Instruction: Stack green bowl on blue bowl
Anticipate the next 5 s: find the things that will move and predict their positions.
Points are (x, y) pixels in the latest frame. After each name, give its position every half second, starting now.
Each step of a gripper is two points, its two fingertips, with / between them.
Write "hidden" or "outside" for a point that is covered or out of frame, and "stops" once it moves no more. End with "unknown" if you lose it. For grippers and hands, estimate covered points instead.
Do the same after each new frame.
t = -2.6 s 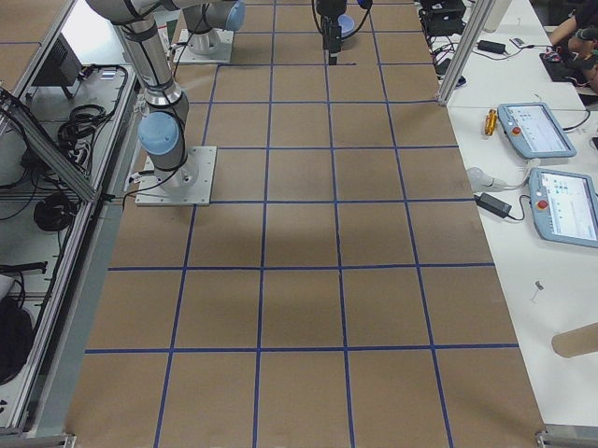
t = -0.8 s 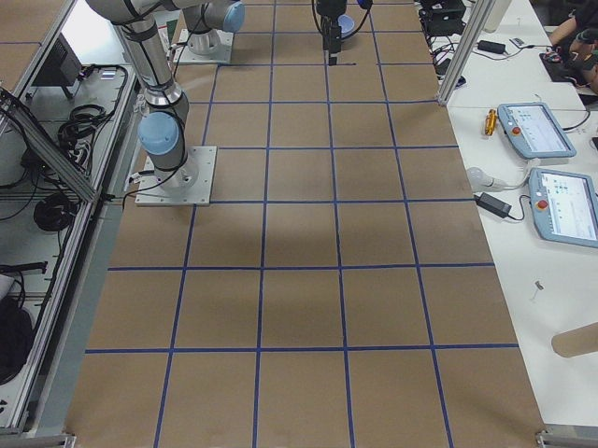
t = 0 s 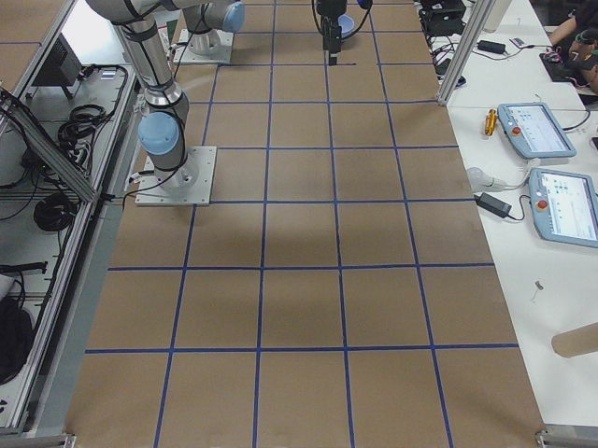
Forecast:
robot's left gripper: outside outside outside outside outside outside outside outside outside (323, 3)/(322, 3) (324, 8)/(323, 8)

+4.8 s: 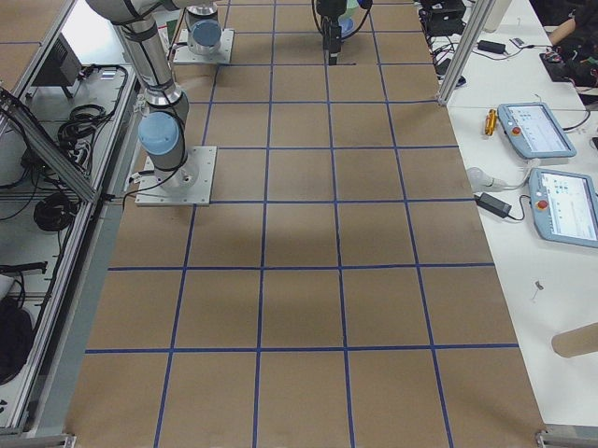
green bowl: (348, 7) (346, 10) (345, 13) (345, 16) (344, 19) stops
robot's left gripper: (324, 7)/(323, 7) (324, 9)/(323, 9) (323, 12)/(321, 12) (321, 15)/(320, 15) (324, 17)/(316, 17) (330, 7)/(313, 8) outside outside outside outside outside

